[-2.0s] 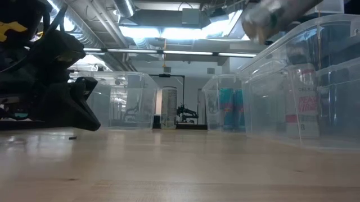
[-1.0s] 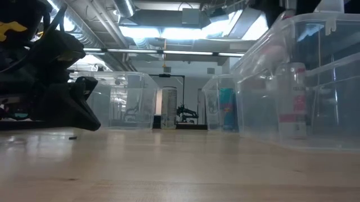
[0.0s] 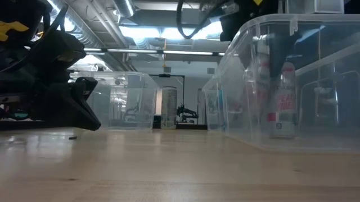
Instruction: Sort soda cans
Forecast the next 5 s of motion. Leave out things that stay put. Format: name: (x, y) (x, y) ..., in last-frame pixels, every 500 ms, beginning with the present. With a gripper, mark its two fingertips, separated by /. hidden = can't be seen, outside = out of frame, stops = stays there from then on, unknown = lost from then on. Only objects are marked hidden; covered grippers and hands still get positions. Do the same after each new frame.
clear plastic bin: (299, 83) (292, 84) (288, 84) (283, 84) (278, 85) (274, 85) stops
white Celsius Peach Vibe can: (281, 100) (274, 100) (270, 100) (266, 100) (262, 100) (260, 100) stops
white Celsius Peach Vibe can: (256, 84) (251, 93) (246, 95) (240, 96) (234, 97) (229, 98) (224, 99) stops
robot's left gripper: (98, 127)/(98, 127) (98, 127)/(97, 127) (98, 127)/(97, 128) (97, 128)/(97, 128) (97, 128)/(97, 128) (97, 128)/(97, 128) (97, 128)/(97, 128) (103, 124)/(103, 125) (121, 92)/(108, 92) (73, 19)/(62, 5) (35, 30)/(20, 14)
robot's right gripper: (272, 76)/(249, 74) (264, 80)/(242, 77) (257, 78)/(237, 76) (248, 80)/(228, 78) (245, 81)/(225, 77) (243, 81)/(219, 75) (242, 60)/(221, 55) (260, 23)/(237, 10) (275, 11)/outside (251, 8)/outside (235, 15)/outside

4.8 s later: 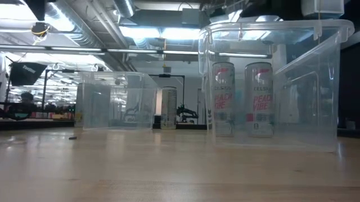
robot's left gripper: (43, 21)/(31, 4) (12, 50)/outside (25, 58)/outside outside outside outside outside outside outside outside (7, 57)/outside
robot's right gripper: (241, 15)/outside (232, 18)/outside (233, 17)/outside (233, 18)/outside (233, 19)/outside (233, 19)/outside (233, 19)/outside (233, 20)/outside stops

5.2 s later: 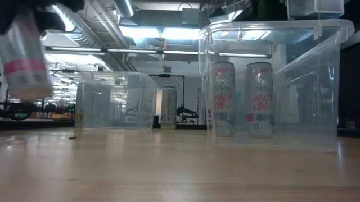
white Celsius Peach Vibe can: (22, 53) (38, 65) (49, 79) (60, 85) (66, 85) (69, 85) stops
robot's left gripper: (27, 50)/(4, 35) (44, 60)/(16, 47) (65, 81)/(37, 70) (77, 83)/(48, 71) (76, 63)/(49, 48) (96, 25)/(76, 6) (105, 16)/outside (95, 16)/outside (106, 9)/outside (101, 27)/outside (89, 37)/(54, 18)

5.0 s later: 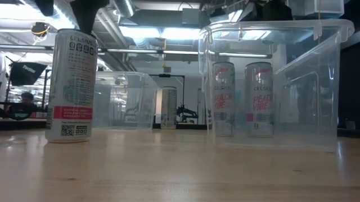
white Celsius Peach Vibe can: (72, 86) (71, 86) (70, 85) (115, 46) (174, 8) (208, 15) (234, 41) (247, 75) (253, 75) (258, 78) (256, 88)
robot's left gripper: (89, 37)/(54, 18) (92, 52)/(56, 30) (93, 65)/(65, 50) (119, 20)/(103, 2) outside (199, 1)/outside (226, 36)/(227, 25) (236, 60)/(238, 50) (240, 59)/(241, 49) (245, 60)/(246, 51) (250, 64)/(251, 54)
robot's right gripper: (235, 28)/outside (235, 28)/outside (235, 28)/outside (235, 8)/outside outside outside outside outside outside stops

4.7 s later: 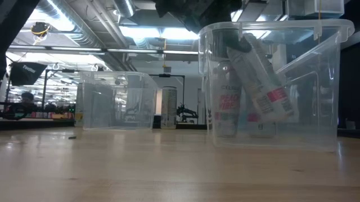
white Celsius Peach Vibe can: (259, 79) (254, 94) (253, 100) stops
robot's left gripper: (247, 62)/(248, 53) (250, 63)/(252, 52) (248, 60)/(250, 47) (248, 59)/(250, 47) (248, 60)/(249, 47) (246, 60)/(247, 48) (245, 57)/(245, 44) (223, 15)/outside (156, 3)/outside (140, 36)/(123, 18) (145, 59)/(127, 44)
robot's right gripper: outside outside outside outside outside (287, 5)/outside (292, 28)/(266, 5) (292, 29)/(265, 7) (281, 26)/(253, 5) (254, 44)/(233, 38) (257, 60)/(240, 56)

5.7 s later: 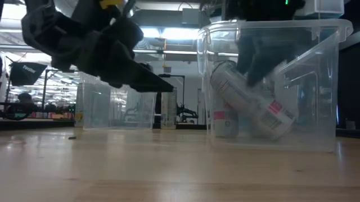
clear plastic bin: (272, 85) (276, 84) (280, 83) (283, 82) (287, 81) stops
white Celsius Peach Vibe can: (253, 100) (254, 97) (257, 90) (264, 68) (271, 47) (263, 57) (251, 74) (242, 89) stops
robot's left gripper: (173, 89)/(161, 82) (201, 99)/(196, 97) (201, 103)/(196, 102) (191, 103)/(182, 100) (166, 54)/(144, 38) (160, 48)/(135, 29) (162, 43)/(138, 24) (162, 41)/(139, 22) (162, 41)/(139, 22) (162, 43)/(138, 24) (161, 45)/(137, 27)
robot's right gripper: (249, 87)/(237, 79) (240, 109)/(228, 99) (234, 95)/(224, 90) (232, 46)/(221, 42) (256, 48)/(241, 39) (228, 61)/(218, 50) (221, 80)/(212, 72) (224, 86)/(216, 76) (223, 87)/(214, 76) (219, 74)/(209, 64) (214, 65)/(206, 58)

